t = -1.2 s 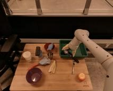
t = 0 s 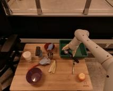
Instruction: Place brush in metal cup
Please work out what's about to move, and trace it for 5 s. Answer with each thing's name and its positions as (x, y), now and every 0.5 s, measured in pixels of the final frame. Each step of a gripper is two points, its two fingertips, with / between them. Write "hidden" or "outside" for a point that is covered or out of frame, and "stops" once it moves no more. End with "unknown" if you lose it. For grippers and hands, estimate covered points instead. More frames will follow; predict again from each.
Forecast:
black-handled brush: (70, 55) (70, 55) (70, 55) (70, 55) (70, 56) (70, 56) (70, 56) (69, 55) (68, 53) (64, 48) (62, 46)
robot's right gripper: (73, 56)/(63, 50) (73, 56)/(63, 50) (73, 56)/(63, 50) (76, 54)/(65, 50) (78, 54)/(67, 52) (75, 55)/(65, 53) (72, 56)/(66, 54) (69, 55)/(69, 55) (69, 52)/(68, 52) (66, 46)/(65, 46) (63, 45)/(62, 45)

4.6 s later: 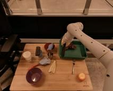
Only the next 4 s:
black-handled brush: (64, 46) (62, 46) (59, 48) (55, 51) (54, 54) (53, 56) (53, 58) stops
robot's right gripper: (64, 45)/(64, 45) (62, 45)/(62, 45) (60, 47)/(59, 47) (55, 52)/(54, 52) (55, 53)/(54, 53) (54, 57)/(53, 57) (54, 58)/(53, 58) (56, 58)/(52, 59) (57, 58)/(50, 59)

